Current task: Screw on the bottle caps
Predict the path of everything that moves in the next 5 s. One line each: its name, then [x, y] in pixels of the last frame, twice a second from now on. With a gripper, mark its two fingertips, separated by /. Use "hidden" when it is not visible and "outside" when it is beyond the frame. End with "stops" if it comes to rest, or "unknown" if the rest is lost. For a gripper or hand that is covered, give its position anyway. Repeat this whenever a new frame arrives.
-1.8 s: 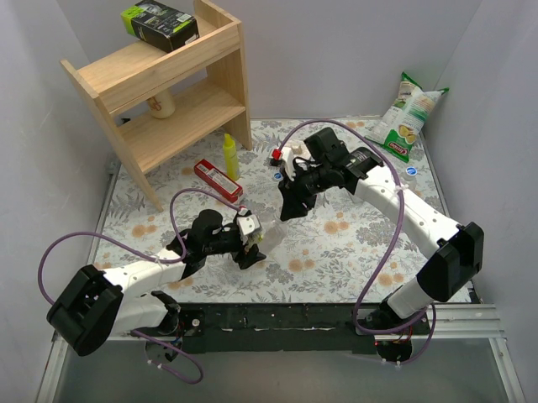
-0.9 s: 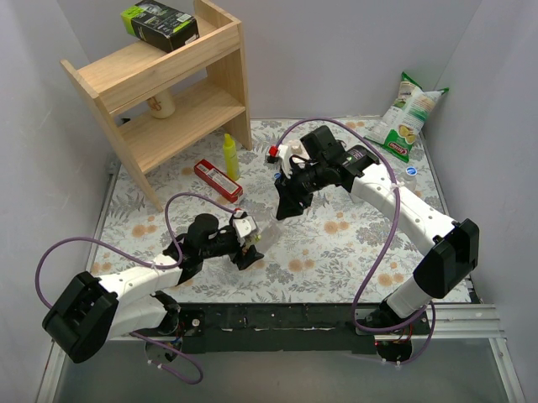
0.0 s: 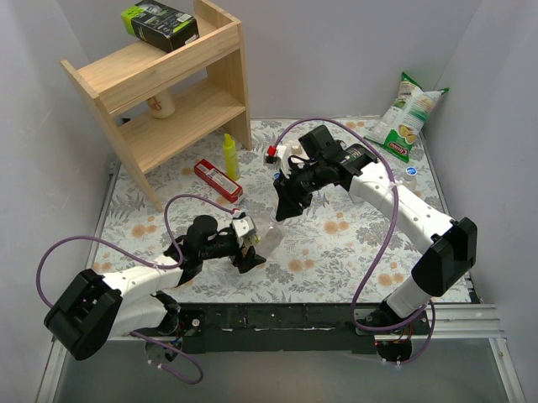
large clear bottle with yellow label: [265, 240] [267, 243] [268, 244] [271, 242] [273, 238] [273, 235] [273, 232] [272, 229] [268, 223] stops
white bottle cap: [277, 217] [278, 221] [280, 223] [287, 223] [288, 218] [288, 213] [286, 209] [284, 206] [278, 199] [279, 199] [283, 199]
robot's left gripper: [258, 239]/[267, 259] [262, 240]/[269, 261] [265, 242]/[271, 264] [266, 242]/[271, 265] [268, 238]/[273, 261] [269, 235]/[273, 258] [267, 234]/[272, 255] [265, 232]/[271, 253] [262, 227]/[269, 247] stops
robot's right gripper: [276, 218]/[279, 209] [272, 223]/[277, 210] [268, 225]/[275, 205] [275, 199]/[274, 172] [289, 225]/[281, 195] [291, 232]/[282, 202] [292, 232]/[282, 202] [293, 233]/[285, 205] [295, 221]/[290, 195] [283, 218]/[276, 190] [286, 224]/[278, 197]

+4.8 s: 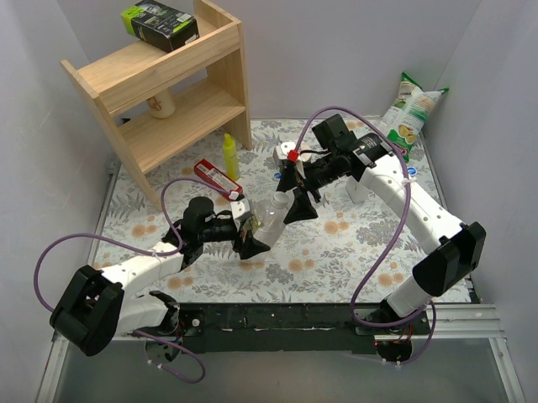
large clear bottle with yellow label: [269, 222] [272, 222] [265, 234] [263, 237] [263, 237] [260, 227] [258, 219] [259, 220] [264, 232] [263, 230] [254, 208]
white bottle cap: [280, 198] [286, 199] [286, 222] [286, 228] [286, 227] [281, 212] [278, 200] [279, 203] [286, 222] [285, 220] [273, 189]
robot's left gripper: [264, 226]/[270, 246] [265, 227]/[270, 246] [256, 232]/[257, 254] [254, 238]/[253, 261] [255, 234]/[254, 257] [251, 225]/[255, 248] [243, 215]/[253, 236] [250, 226]/[254, 249] [256, 227]/[255, 252] [255, 228]/[256, 252] [242, 204]/[252, 226]
robot's right gripper: [283, 221]/[276, 195] [289, 224]/[283, 197] [300, 225]/[291, 197] [302, 247]/[286, 221] [292, 236]/[281, 218] [283, 220]/[277, 207] [277, 203]/[279, 197] [297, 222]/[286, 192] [292, 230]/[281, 208] [287, 224]/[284, 217] [270, 193]/[271, 184]

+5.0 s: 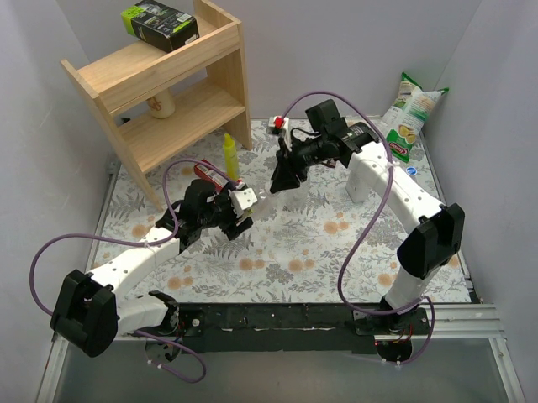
large clear bottle with yellow label: [253, 207] [255, 205] [262, 218] [262, 219] [262, 220] [260, 214] [263, 208] [264, 206] [310, 219] [334, 219] [350, 215]
white bottle cap: [272, 186] [273, 187] [282, 203] [281, 204] [281, 205] [273, 191] [273, 181] [272, 178] [317, 191] [341, 193] [358, 191]
robot's left gripper: [240, 203]/[251, 224] [241, 206]/[250, 228] [253, 218]/[255, 242] [254, 219]/[255, 243] [255, 220]/[256, 243] [250, 212]/[259, 234] [254, 207]/[265, 228] [257, 208]/[267, 228] [244, 213]/[263, 232] [231, 212]/[254, 224] [228, 212]/[251, 222]
robot's right gripper: [269, 191]/[271, 183] [285, 191]/[283, 167] [287, 219]/[279, 192] [283, 215]/[277, 197] [281, 213]/[276, 199] [267, 194]/[268, 184] [266, 189]/[269, 178] [263, 186]/[266, 176] [308, 201]/[311, 188] [351, 198]/[357, 187] [355, 193]/[364, 183]

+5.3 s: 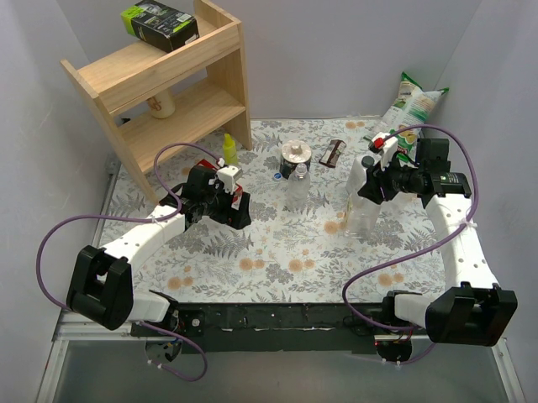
robot's left gripper: [228, 211]/[251, 221] [227, 211]/[250, 221] [226, 212]/[249, 221] [240, 175]/[260, 188] [256, 175]/[275, 188] [262, 173]/[278, 185] [271, 173]/[282, 182] [274, 177]/[279, 182] [265, 190]/[275, 199] [271, 177]/[282, 185] [277, 177]/[282, 181]
robot's right gripper: [359, 192]/[367, 183] [359, 192]/[371, 180] [357, 174]/[375, 155] [354, 167]/[373, 149] [356, 166]/[376, 148] [356, 166]/[376, 149] [355, 166]/[375, 150] [354, 167]/[374, 153] [354, 169]/[373, 156] stops

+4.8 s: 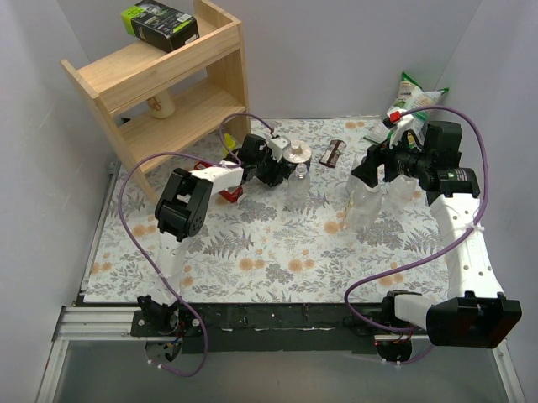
small clear bottle: [298, 186] [298, 186] [298, 186] [298, 186] [298, 186] [300, 187] [303, 189] [298, 188] [274, 194] [262, 210] [264, 209]
robot's left gripper: [276, 176]/[282, 181] [268, 196]/[273, 201] [275, 244]/[279, 249] [275, 238]/[291, 257] [271, 216]/[290, 236] [286, 194]/[305, 211] [301, 193]/[312, 209] [302, 198]/[310, 210] [268, 216]/[273, 229] [257, 228]/[260, 242] [259, 224]/[262, 239]
robot's right gripper: [353, 170]/[372, 157] [353, 170]/[372, 157] [353, 173]/[372, 159] [354, 180]/[374, 165] [353, 180]/[373, 166] [355, 173]/[376, 159] [353, 171]/[372, 158] [346, 172]/[362, 158] [315, 193]/[321, 168] [282, 193]/[285, 170] [273, 194]/[275, 176]

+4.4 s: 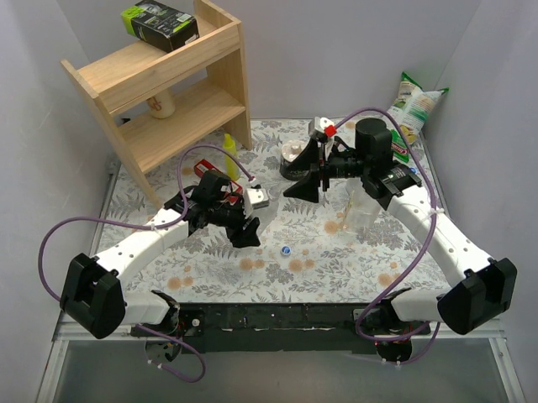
small clear bottle: [262, 211] [263, 209] [264, 208] [264, 208] [254, 203] [233, 187] [227, 186] [226, 186] [226, 186] [230, 194] [248, 222]
robot's left gripper: [256, 230]/[260, 243] [259, 225]/[261, 239] [259, 223]/[262, 237] [259, 221]/[263, 236] [251, 221]/[257, 233] [233, 212]/[243, 219] [228, 209]/[238, 216] [227, 210]/[238, 217] [227, 209]/[237, 216] [231, 213]/[240, 221] [261, 245]/[264, 260]
robot's right gripper: [284, 191]/[287, 167] [275, 192]/[278, 172] [271, 191]/[272, 185] [275, 192]/[275, 185] [286, 189]/[287, 164] [289, 252]/[284, 237] [291, 259]/[284, 244] [288, 256]/[282, 243] [287, 257]/[282, 246] [289, 257]/[285, 249] [285, 207]/[282, 196]

